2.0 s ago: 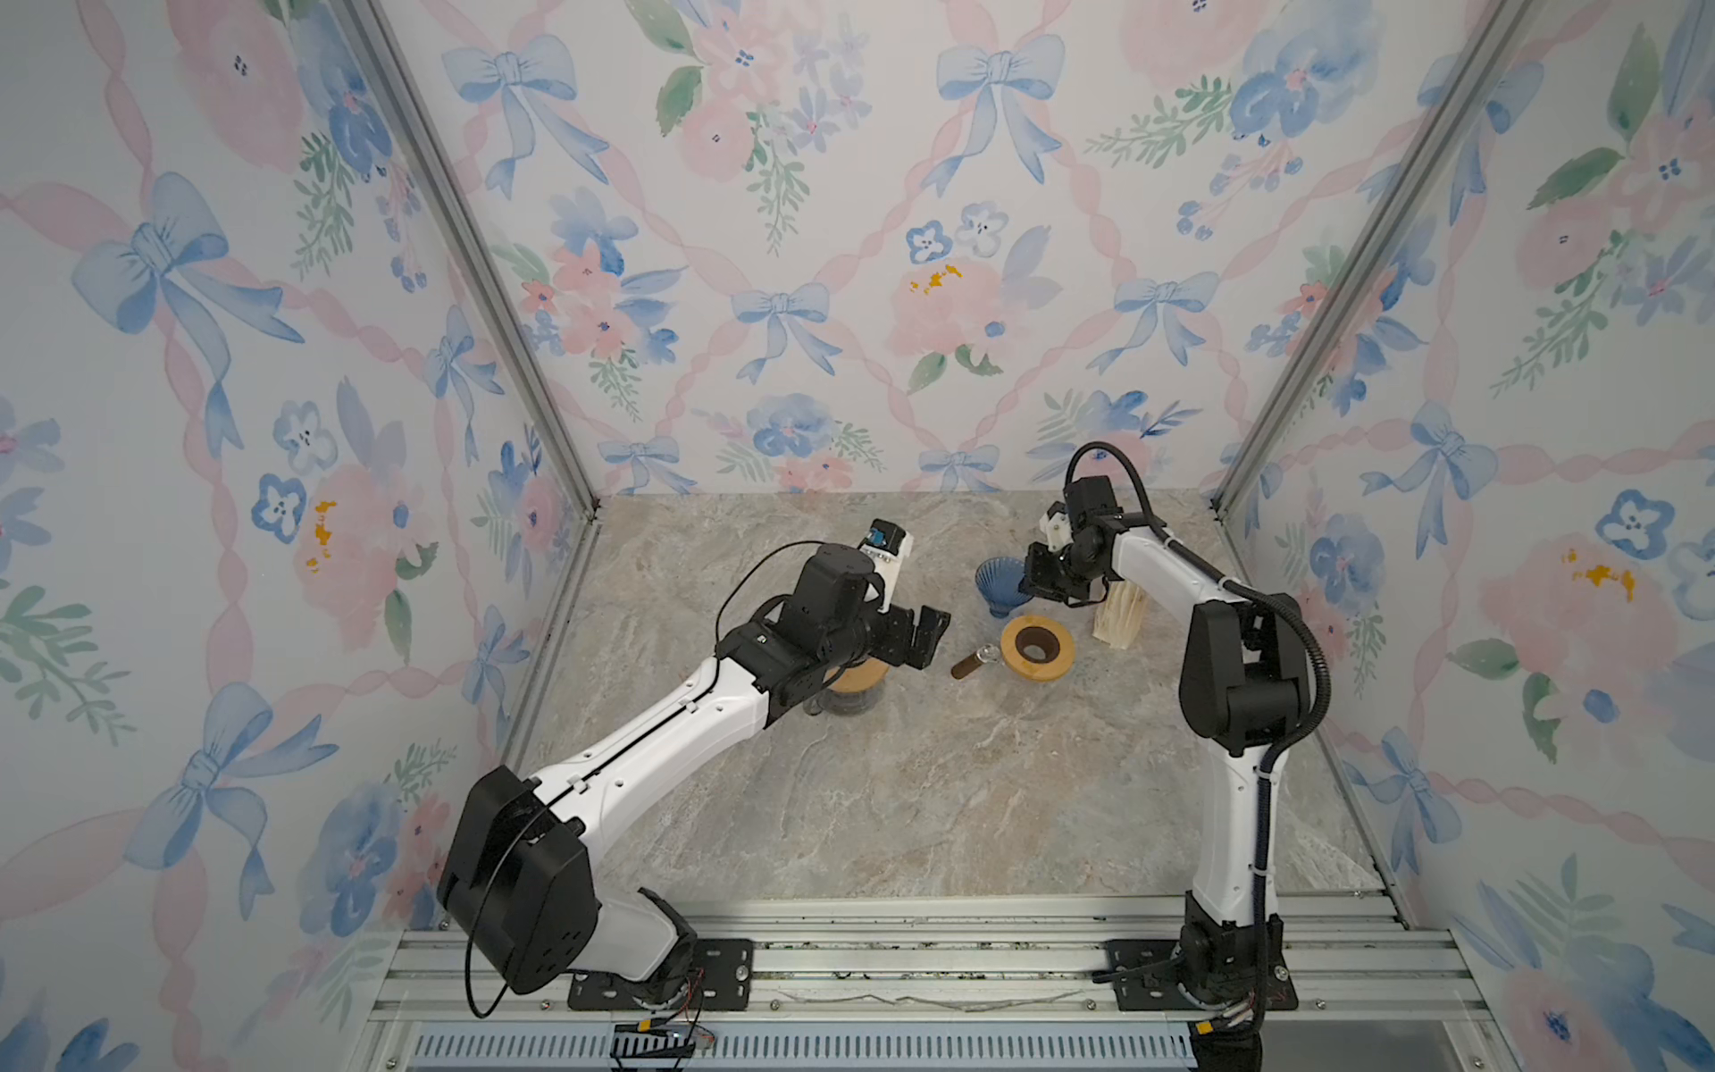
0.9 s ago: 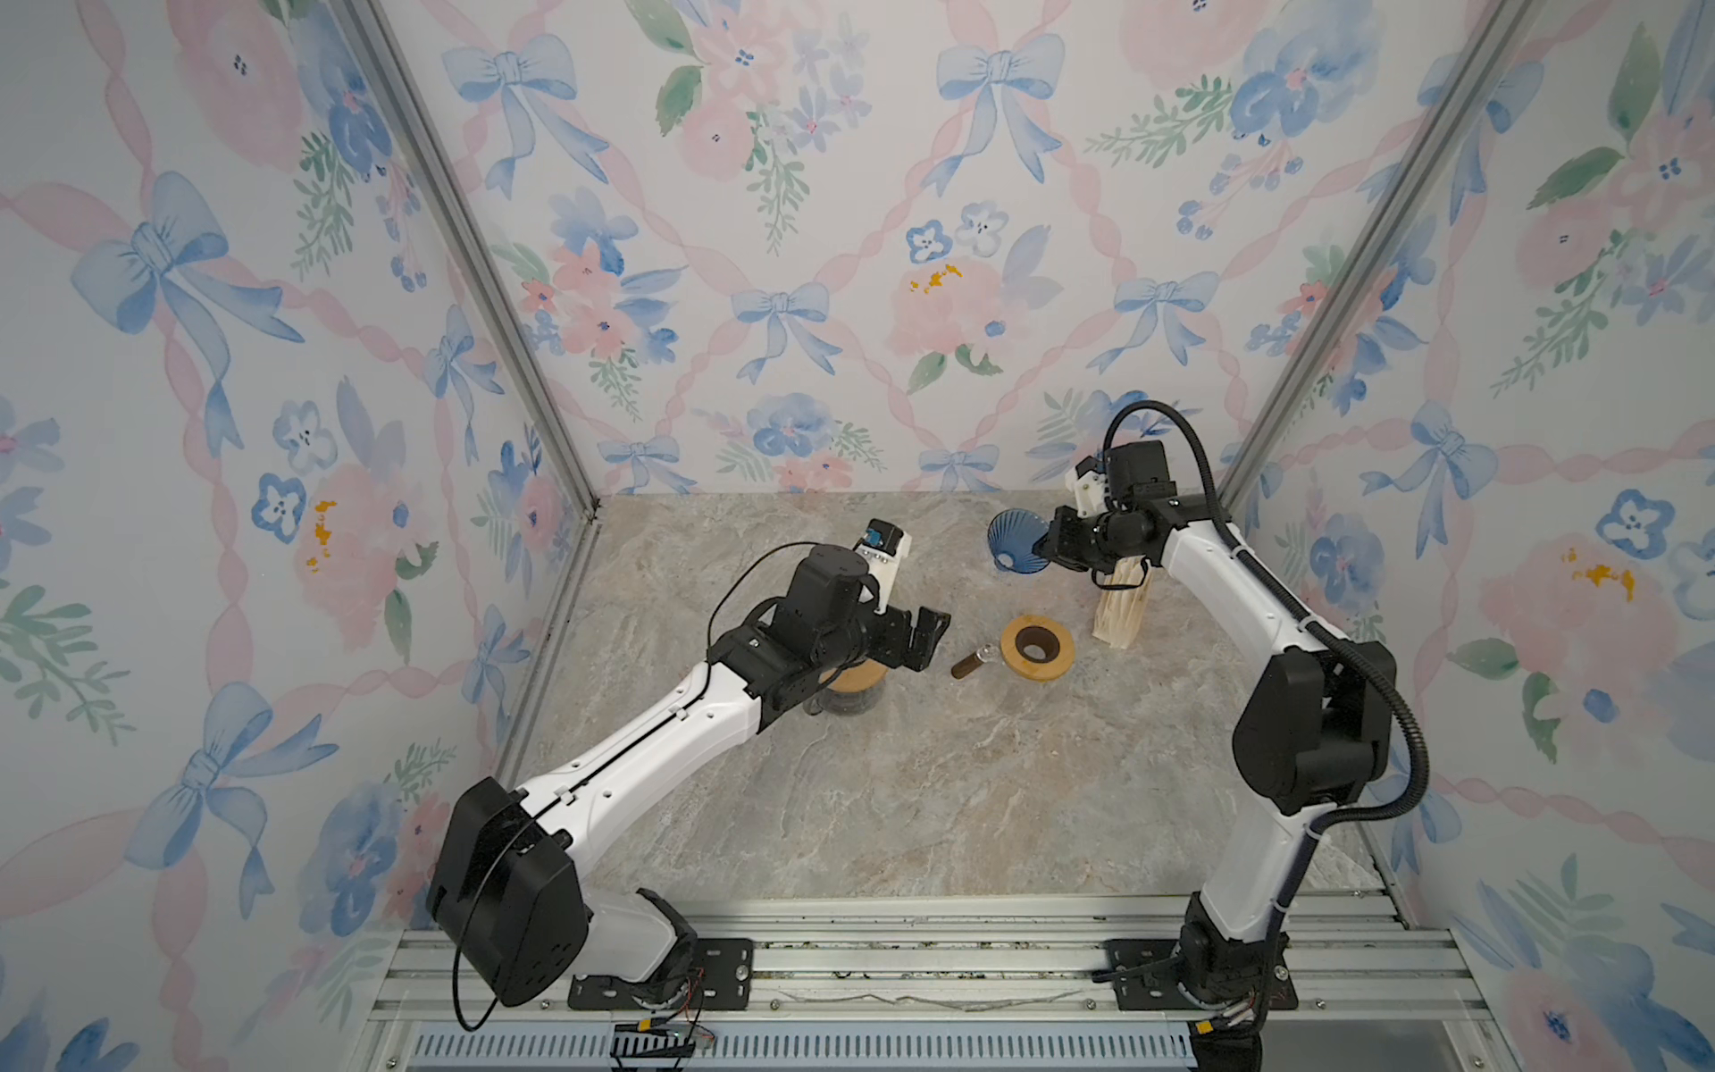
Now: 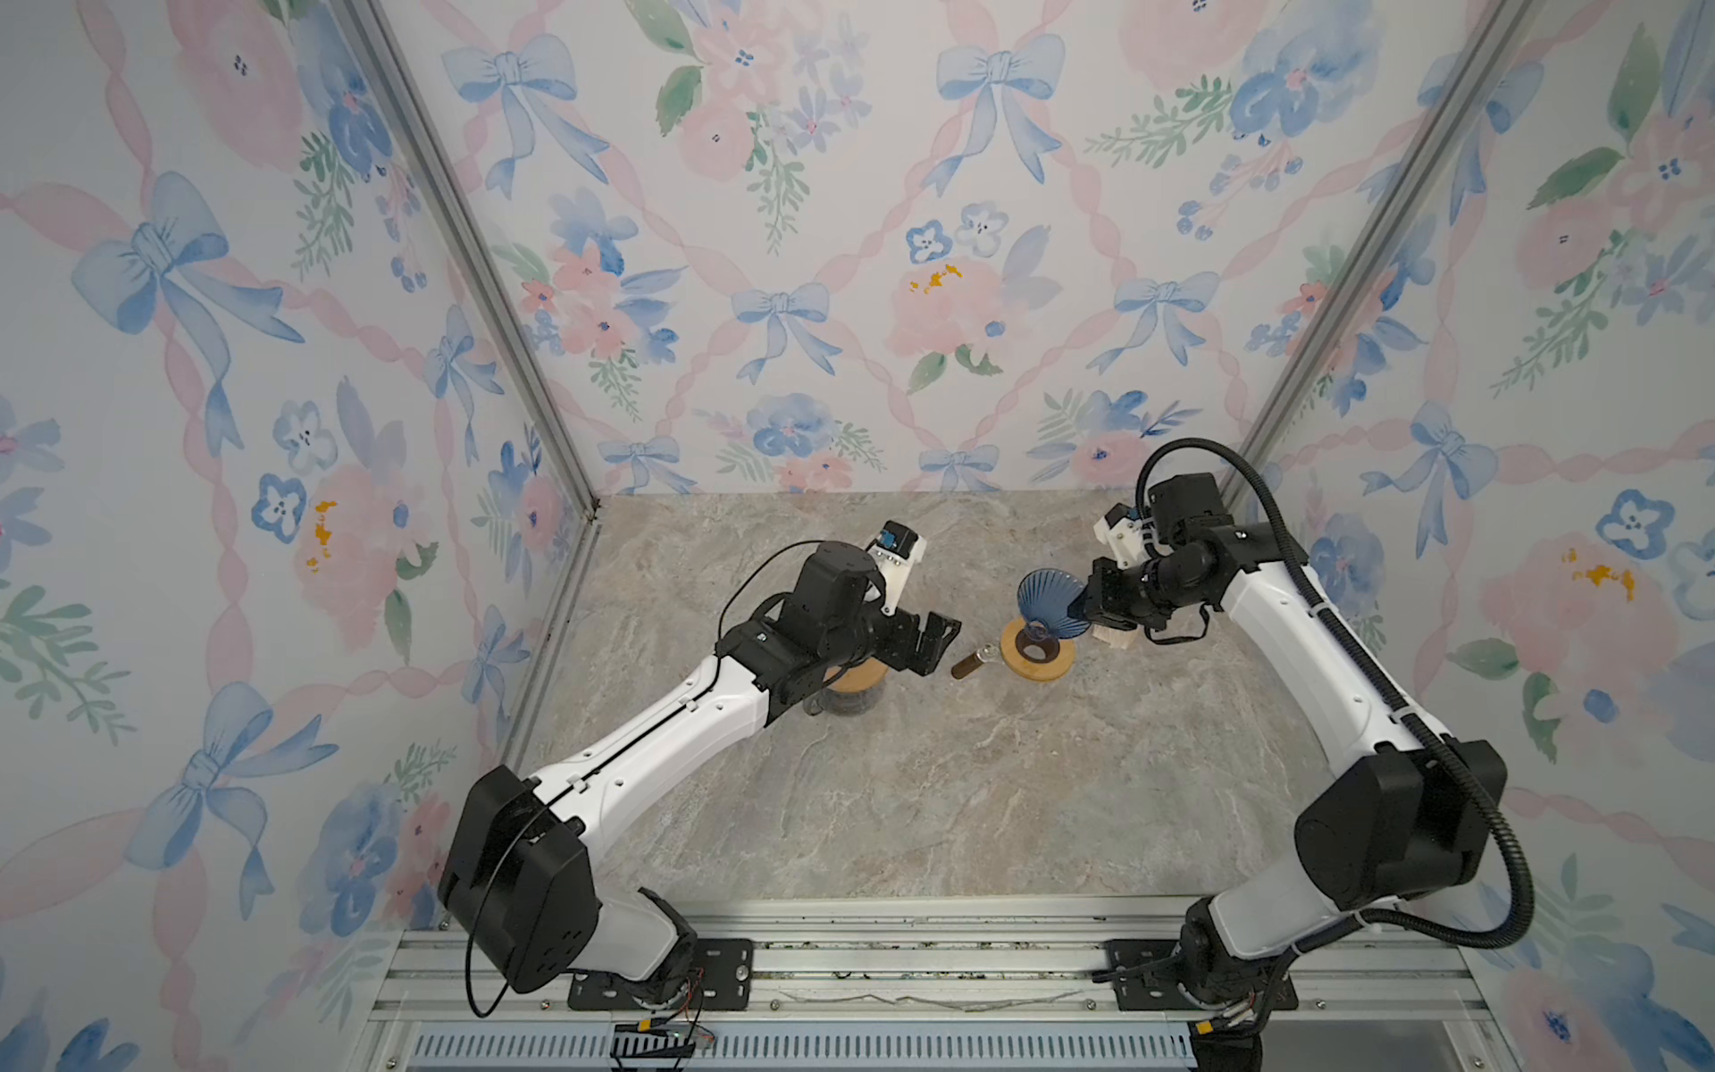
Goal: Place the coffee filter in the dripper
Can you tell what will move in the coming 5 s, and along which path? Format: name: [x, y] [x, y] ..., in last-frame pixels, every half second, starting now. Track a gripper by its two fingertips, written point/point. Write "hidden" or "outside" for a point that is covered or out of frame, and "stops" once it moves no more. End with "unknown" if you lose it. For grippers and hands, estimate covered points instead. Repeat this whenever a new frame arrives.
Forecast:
robot's left gripper: [897, 597]/[957, 627] [897, 597]/[957, 627] [897, 597]/[957, 627] [897, 597]/[957, 627] [897, 597]/[957, 626] [904, 582]/[965, 612] [937, 578]/[995, 603] [955, 597]/[997, 609] [970, 605]/[998, 611] [980, 605]/[998, 609] [987, 604]/[996, 606]
robot's right gripper: [1071, 612]/[1074, 613] [1071, 631]/[1074, 632] [1069, 629]/[1071, 630] [1066, 620]/[1068, 620] [1062, 626]/[1065, 626] [1040, 628]/[1045, 629] [1036, 613]/[1053, 617] [1053, 602]/[1068, 605] stops

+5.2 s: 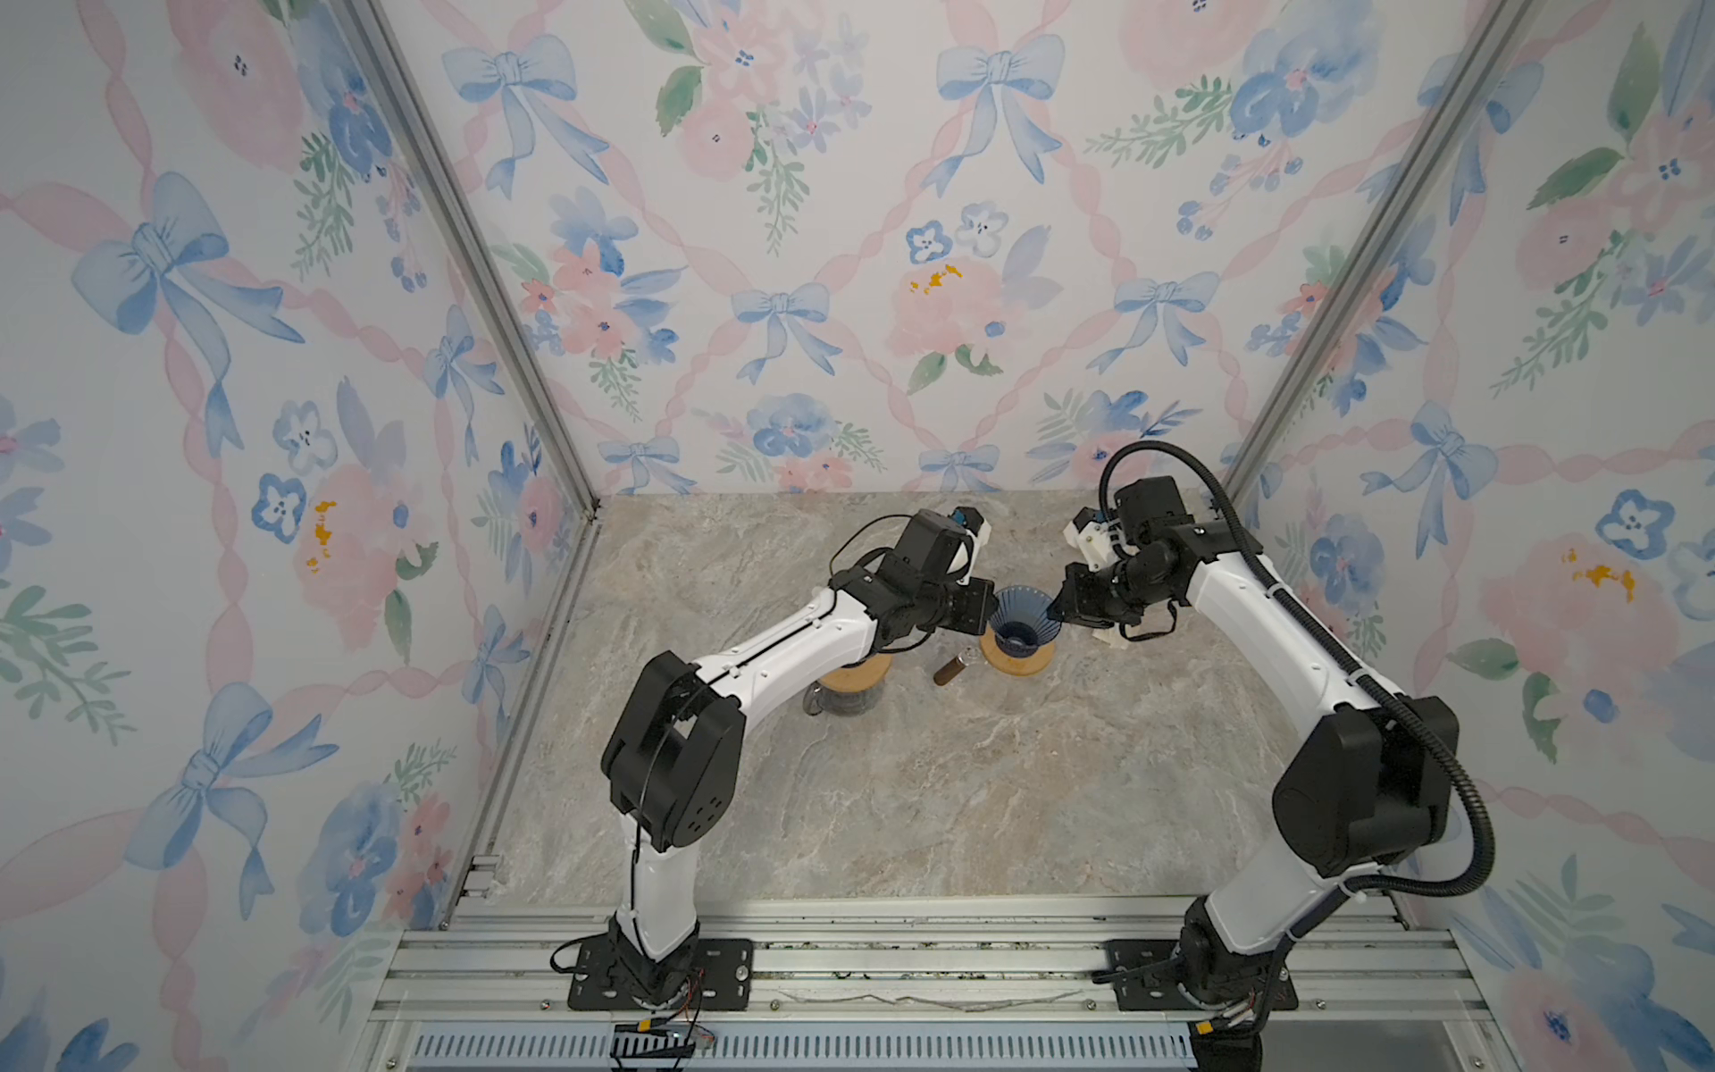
robot's left gripper: [989, 604]/[996, 606] [990, 598]/[992, 598] [990, 598]/[992, 598] [987, 601]/[990, 601] [987, 601]/[989, 601] [981, 603]/[993, 605] [981, 591]/[1001, 595] [970, 568]/[1011, 579] [948, 605]/[1004, 628] stops
robot's right gripper: [1050, 614]/[1054, 615] [1050, 615]/[1054, 616] [1047, 614]/[1051, 615] [1046, 616]/[1048, 616] [1040, 618]/[1047, 619] [1038, 601]/[1054, 603] [1081, 577]/[1099, 580] [1142, 589]/[1155, 594] [1128, 599]/[1141, 605] stops

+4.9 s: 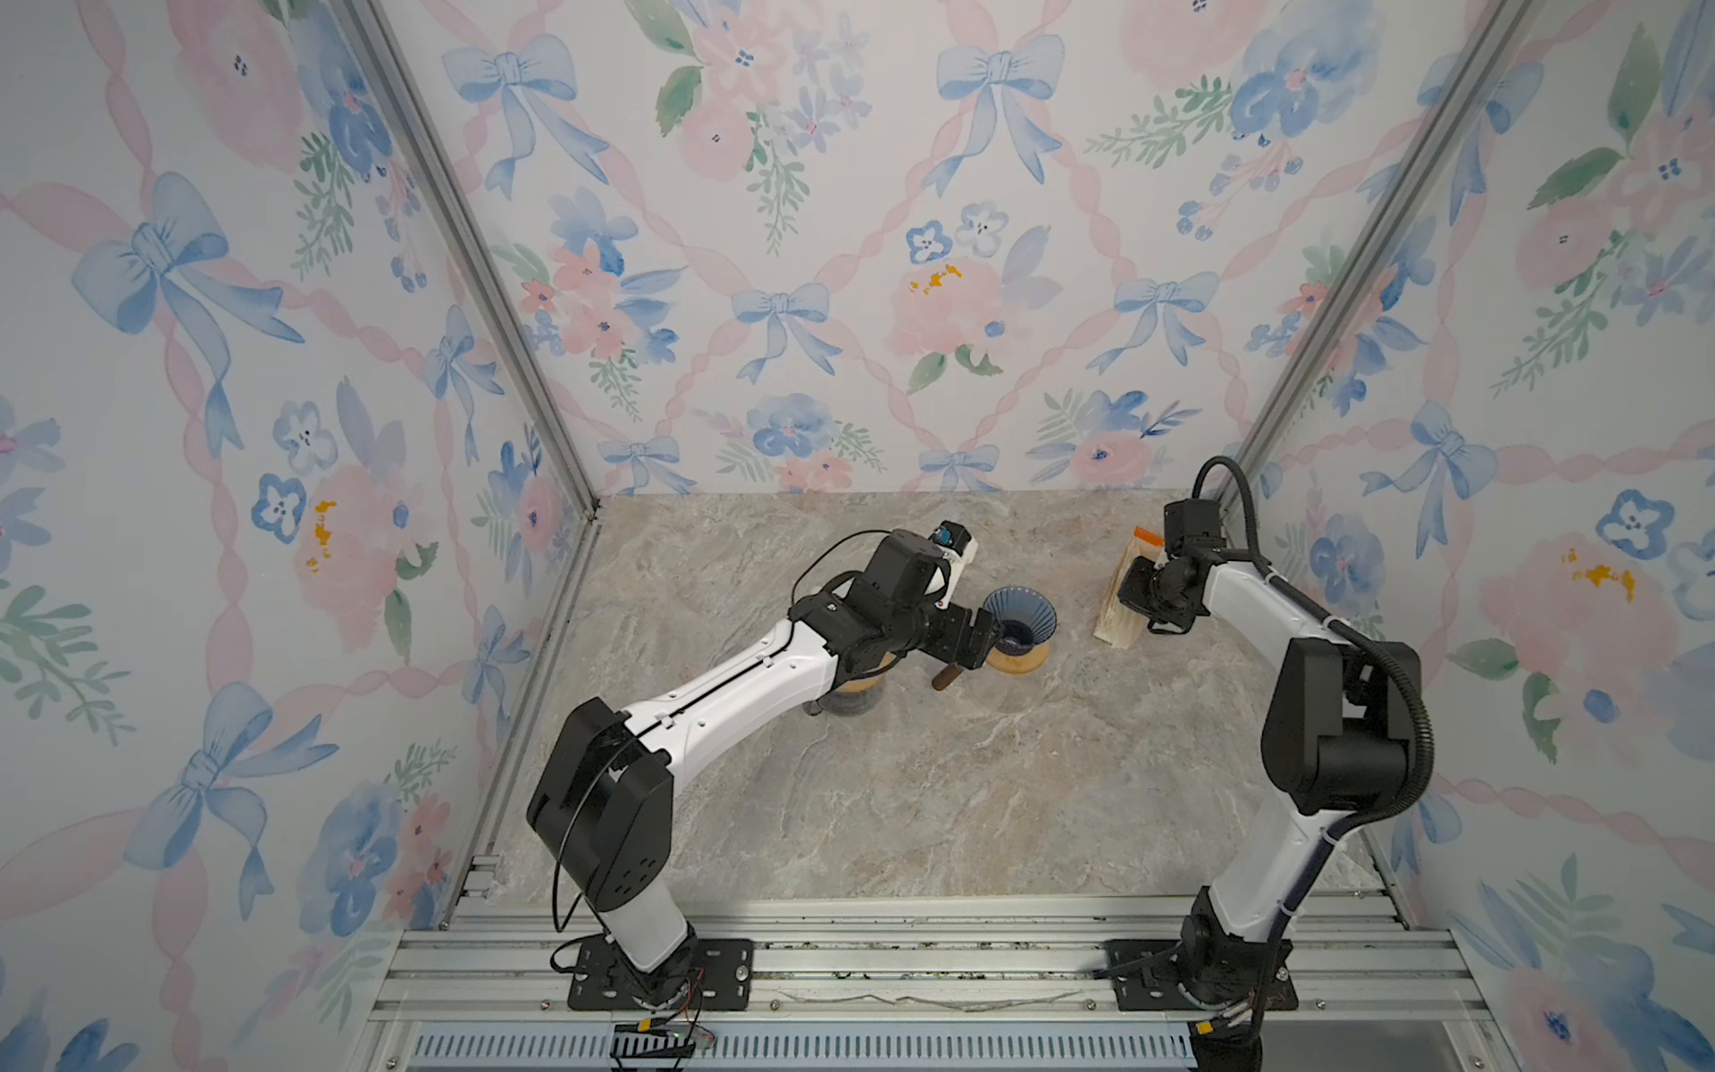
white paper coffee filter: hidden hidden [1136, 600] [1142, 598] [1147, 592] [1152, 579] [1136, 561] [1089, 565] [1059, 594] [1041, 606] [1031, 606]
robot's left gripper: [942, 608]/[1001, 632] [942, 607]/[1000, 631] [943, 607]/[1002, 631] [947, 602]/[1006, 627] [951, 601]/[1010, 626] [958, 594]/[1017, 619] [960, 590]/[1019, 616] [951, 573]/[1010, 599] [968, 567]/[1024, 596] [995, 571]/[1048, 597] [991, 585]/[1035, 601]
robot's right gripper: [1133, 599]/[1142, 603] [1139, 600]/[1140, 601] [1146, 590]/[1147, 591] [1156, 594]/[1157, 595] [1162, 586]/[1163, 586] [1166, 571]/[1168, 572] [1155, 549]/[1157, 549] [1092, 561]/[1094, 561] [1064, 595]/[1065, 595] [1047, 603]/[1048, 603] [1041, 607]/[1041, 607]

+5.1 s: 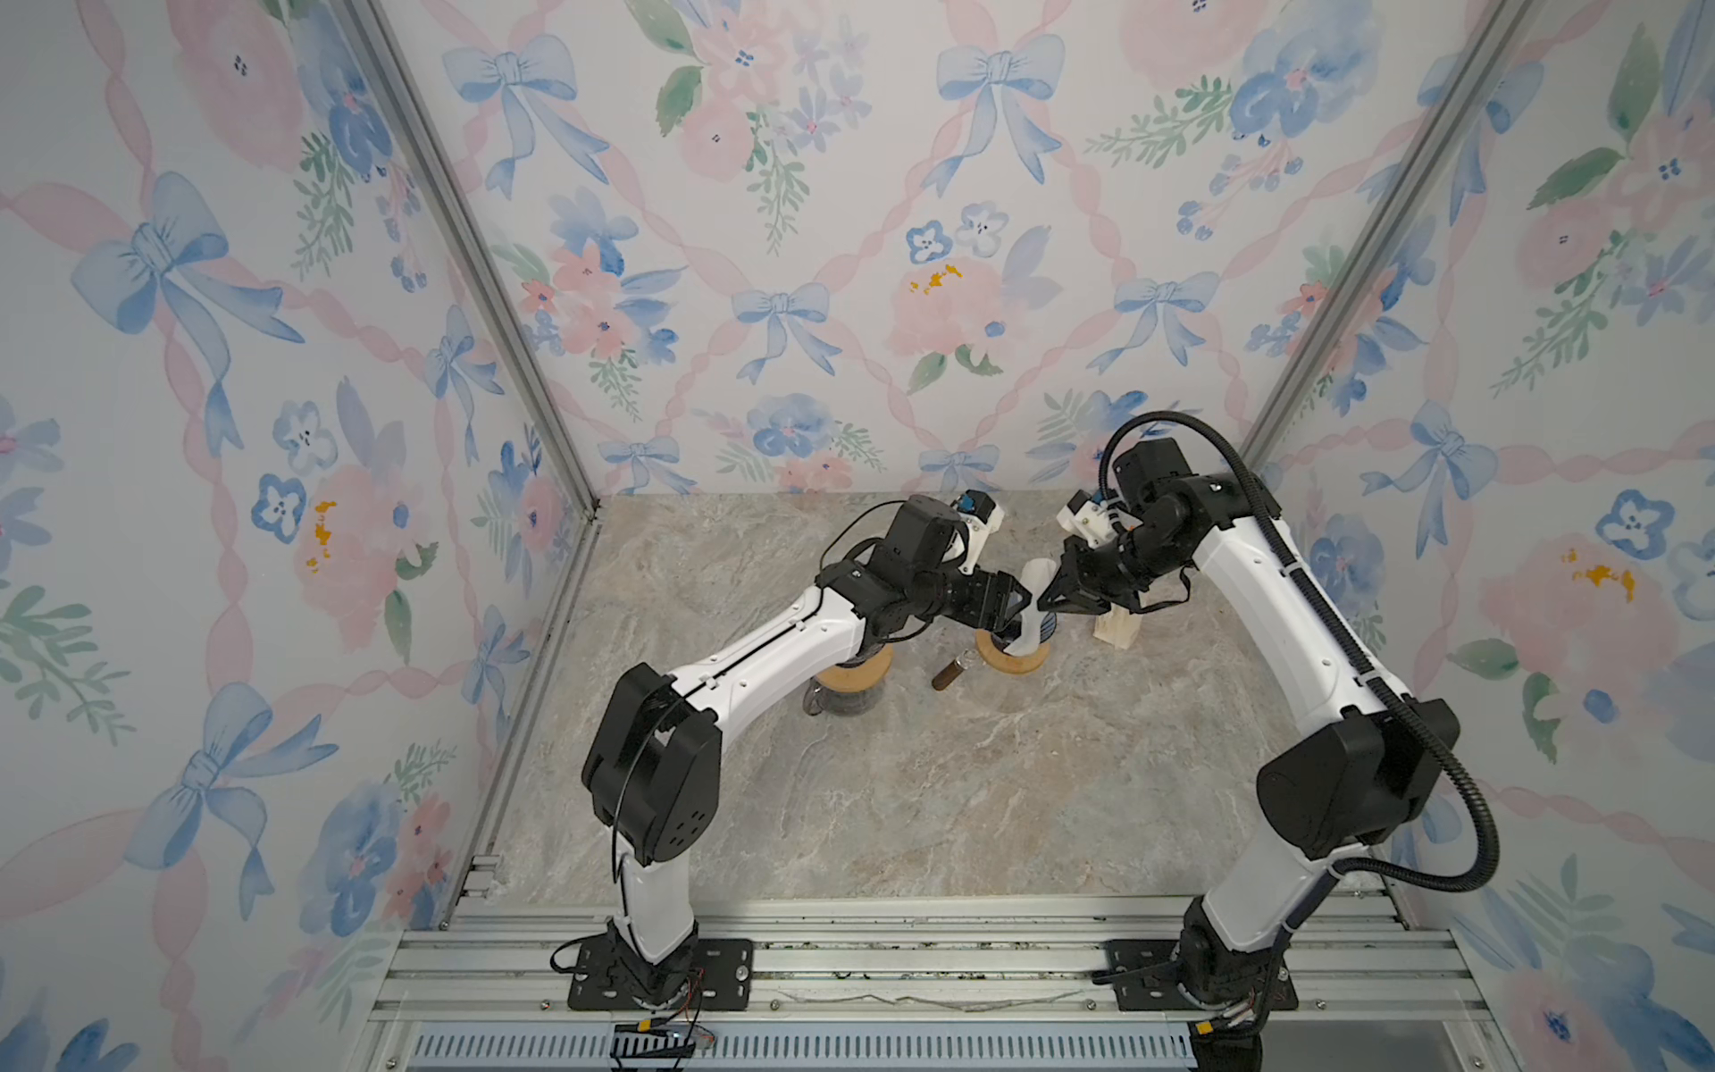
robot's left gripper: [986, 584]/[1029, 598] [970, 588]/[1010, 600] [967, 579]/[1007, 590] [954, 585]/[994, 600] [943, 580]/[986, 597] [966, 551]/[1013, 568] [970, 566]/[1017, 581] [967, 576]/[1013, 590] [956, 583]/[1002, 596] stops
robot's right gripper: [1040, 606]/[1041, 606] [1044, 604]/[1047, 605] [1046, 608]/[1057, 610] [1049, 609]/[1064, 610] [1047, 603]/[1063, 603] [1026, 605]/[1050, 607] [1010, 608]/[1038, 611] [1031, 595]/[1059, 600] [1027, 603]/[1057, 608] [1008, 608]/[1038, 613] [1004, 606]/[1025, 611]

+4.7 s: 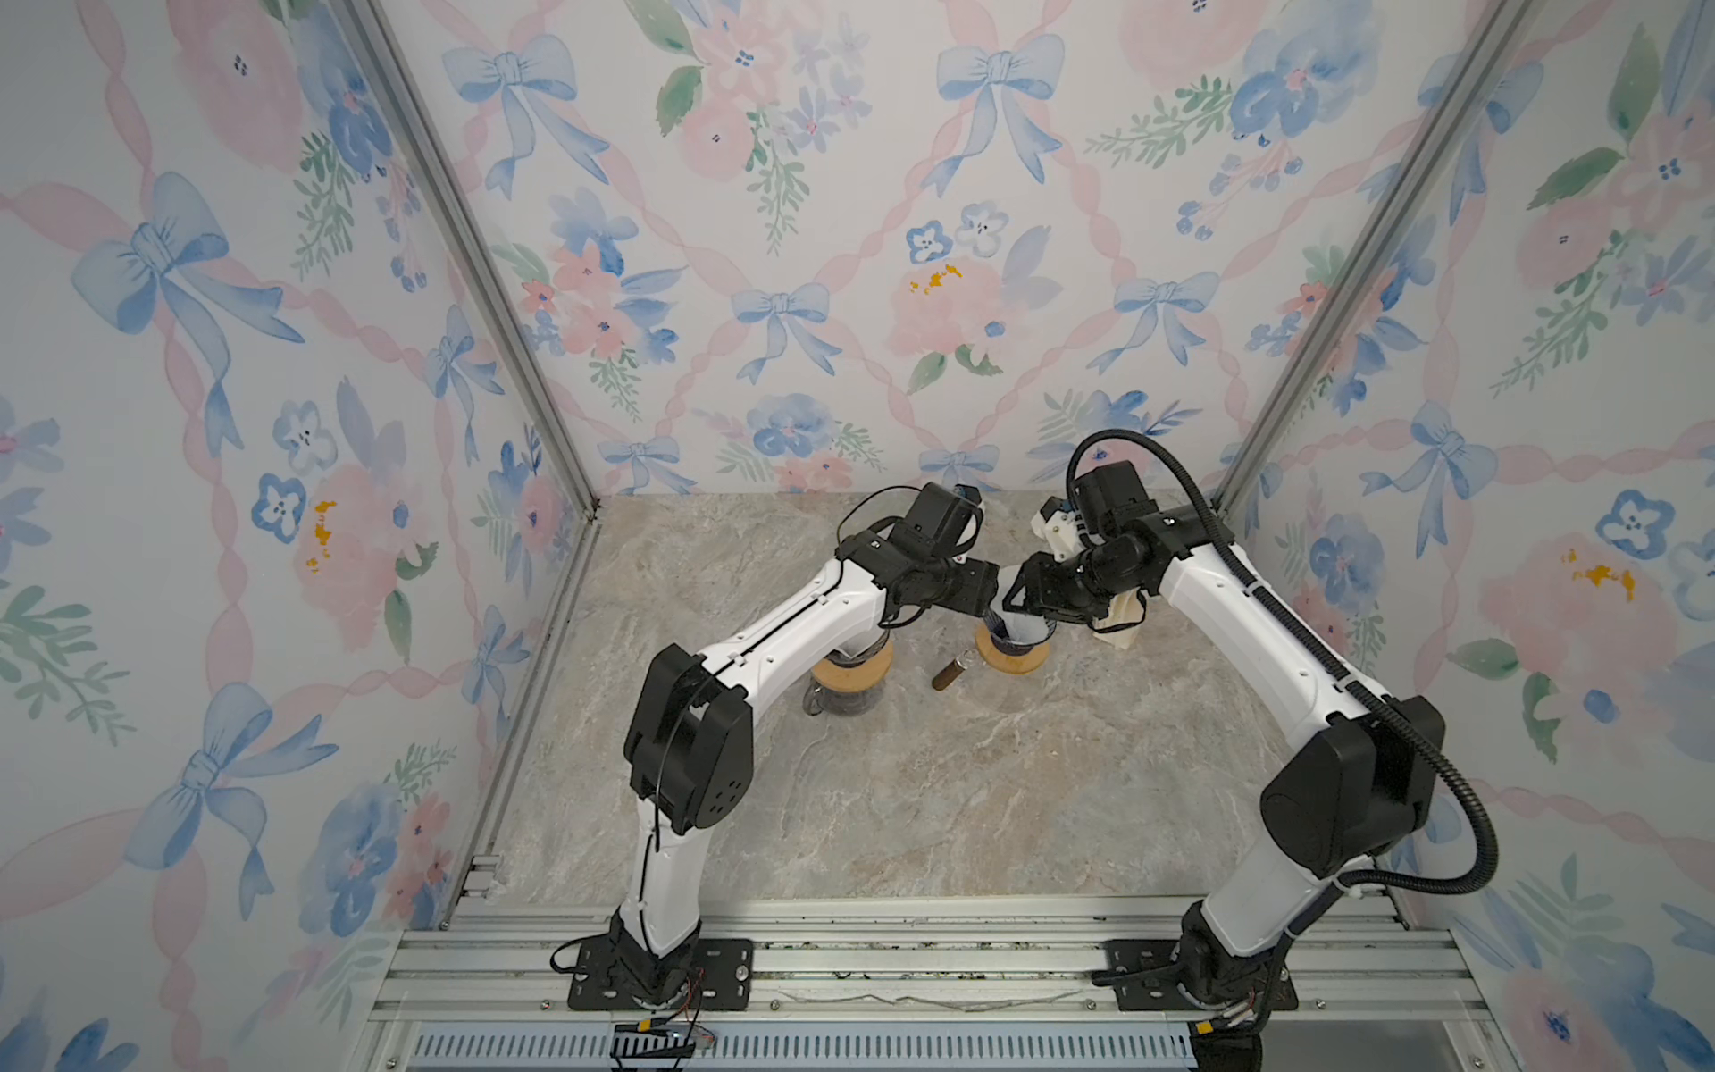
robot's right gripper: [1004, 606]/[1029, 611] [1009, 605]/[1031, 609] [1032, 605]/[1038, 606] [1032, 606]/[1034, 606] [1032, 606]/[1033, 606] [1030, 606]/[1036, 607] [1034, 610]/[1053, 612] [1040, 613]/[1062, 615] [1044, 622]/[1064, 624] stops

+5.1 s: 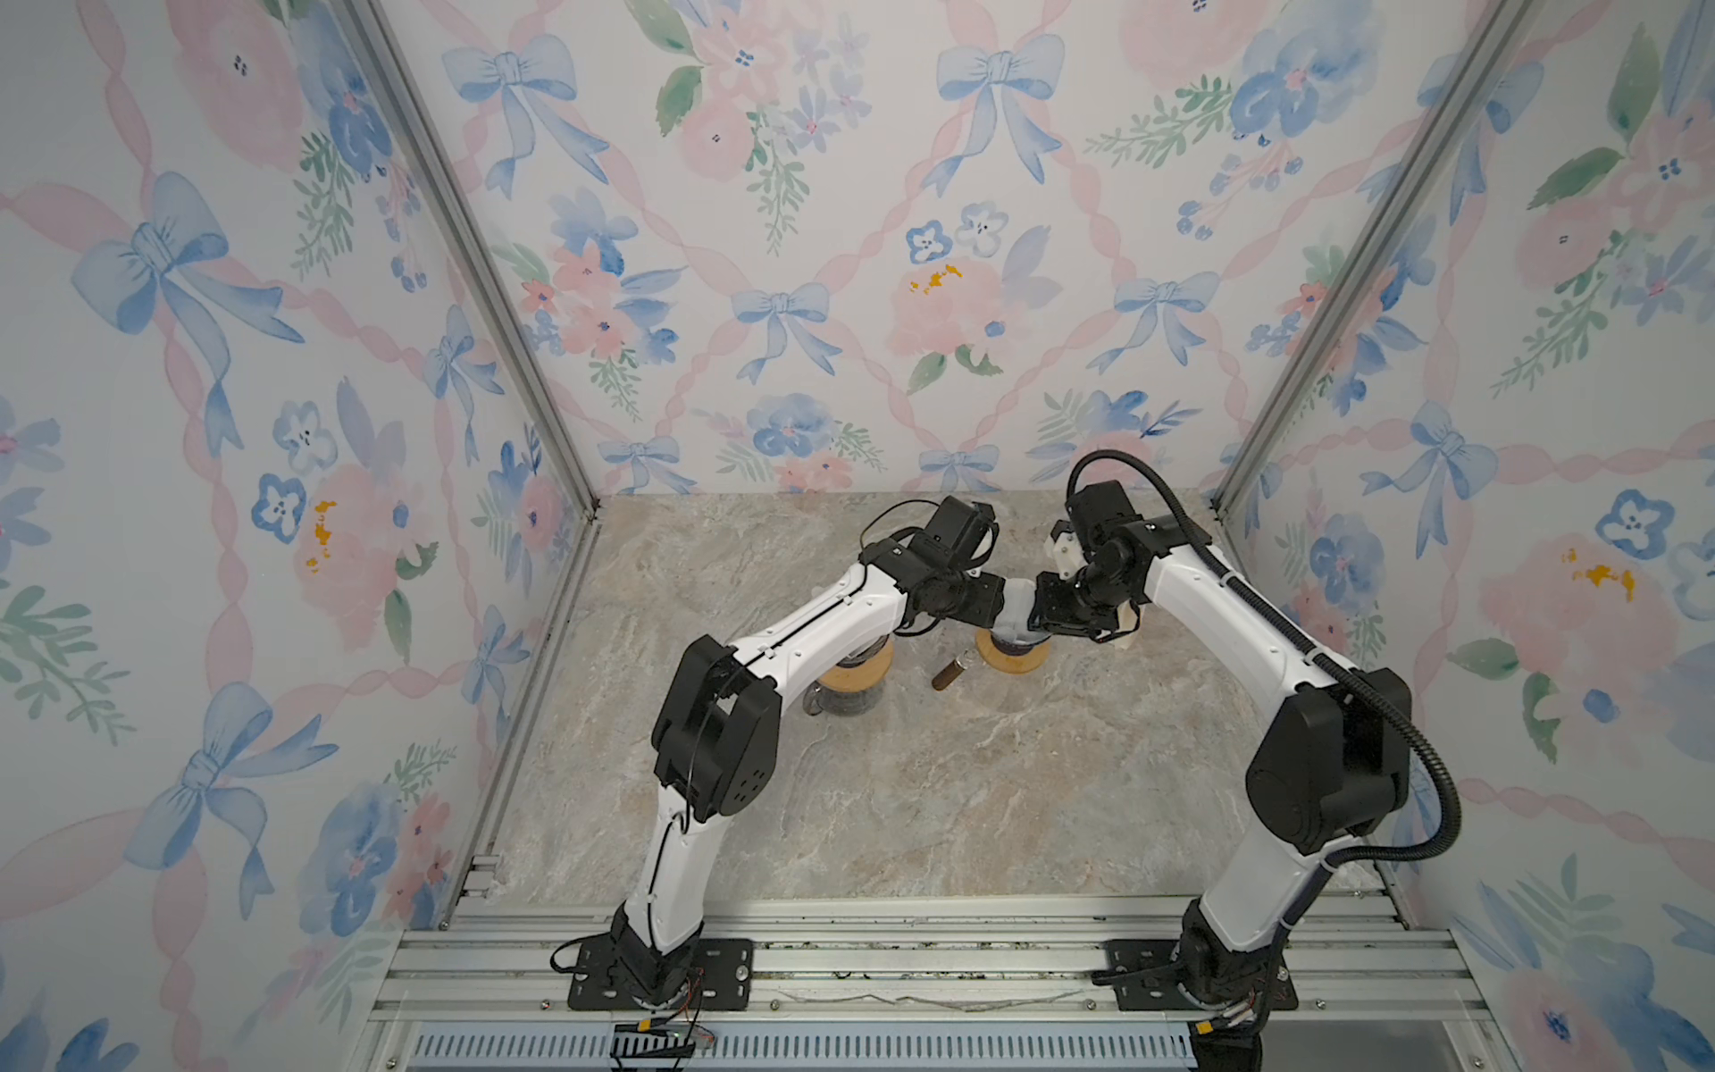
robot's left gripper: [967, 596]/[1002, 605] [967, 596]/[1002, 605] [963, 595]/[999, 605] [955, 588]/[993, 597] [956, 593]/[992, 602] [959, 577]/[1001, 587] [940, 536]/[999, 555] [856, 541]/[929, 568] [718, 602]/[797, 609] [628, 675]/[705, 656] [618, 691]/[689, 670]
robot's right gripper: [1031, 625]/[1050, 628] [1030, 619]/[1051, 622] [1037, 623]/[1058, 626] [1038, 625]/[1058, 628] [1036, 625]/[1057, 628] [1030, 607]/[1056, 612] [1047, 577]/[1101, 579] [1102, 566]/[1170, 572] [1161, 592]/[1230, 615] [1141, 625]/[1208, 640] [1134, 610]/[1201, 620]

